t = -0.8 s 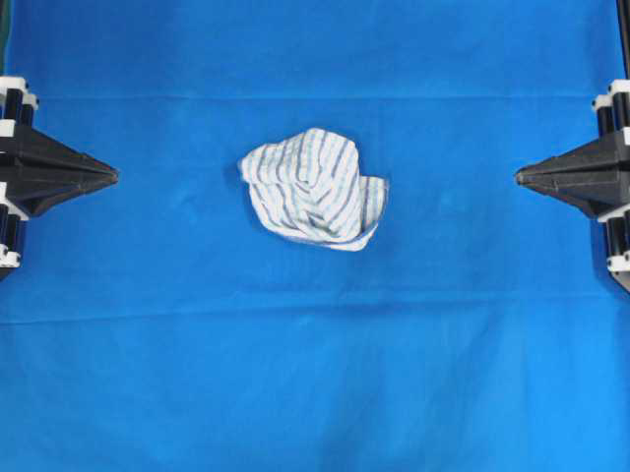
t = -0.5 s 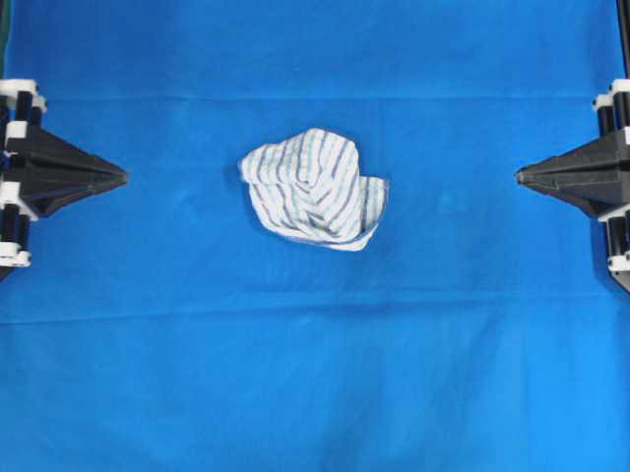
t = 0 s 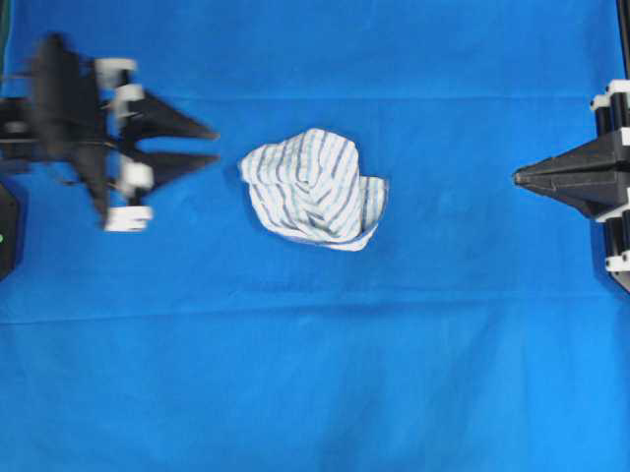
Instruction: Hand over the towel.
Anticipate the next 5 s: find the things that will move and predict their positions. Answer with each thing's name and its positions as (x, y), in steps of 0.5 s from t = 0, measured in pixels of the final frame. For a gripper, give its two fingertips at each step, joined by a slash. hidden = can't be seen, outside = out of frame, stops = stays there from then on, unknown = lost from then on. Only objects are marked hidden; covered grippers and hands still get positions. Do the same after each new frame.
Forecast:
white towel with blue stripes: (313, 189) (313, 189) (314, 189) (321, 171) (315, 169) (308, 168) (305, 177) (281, 190) (270, 192) (276, 192) (369, 204)
left gripper: (219, 136)/(219, 158) (260, 151)/(269, 201) (262, 179)/(268, 193) (270, 143)/(273, 158) (258, 140)/(260, 162) (246, 138)/(246, 166) (245, 146)/(243, 175) (247, 156)/(244, 185) (249, 163)/(246, 192) (262, 161)/(251, 205) (232, 140)/(226, 212)
right gripper: (513, 175)/(513, 181) (503, 180)/(503, 186) (499, 182)/(499, 188) (499, 182)/(499, 188) (489, 162)/(488, 193) (479, 143)/(477, 199) (399, 133)/(395, 193) (311, 133)/(305, 200) (283, 151)/(280, 191) (289, 162)/(289, 182) (387, 152)/(388, 173)

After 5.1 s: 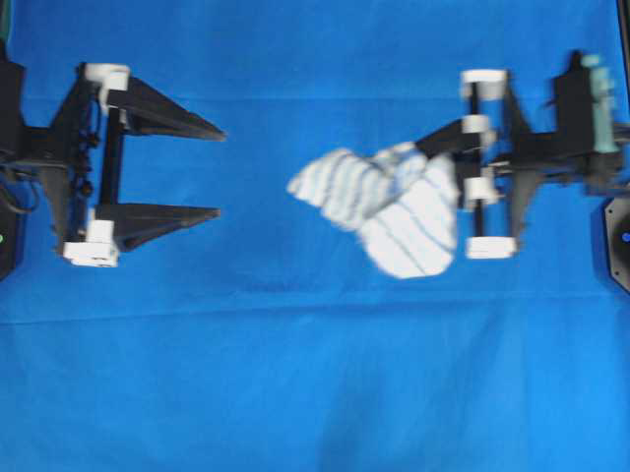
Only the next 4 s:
white towel with blue stripes: (387, 206) (415, 204) (356, 206) (320, 207) (316, 211) (309, 210) (304, 205) stops
left gripper: (225, 136)/(220, 212) (203, 135)/(198, 210) (205, 137)/(200, 212) (205, 138)/(201, 214) (205, 140)/(201, 214) (205, 140)/(201, 215) (205, 141)/(201, 215) (166, 124)/(162, 200) (135, 110)/(131, 188)
right gripper: (406, 150)/(408, 171) (439, 147)/(440, 166) (372, 162)/(372, 177) (331, 170)/(330, 184) (335, 154)/(334, 182) (384, 108)/(379, 158) (459, 76)/(451, 134) (496, 79)/(491, 139) (516, 82)/(512, 143)

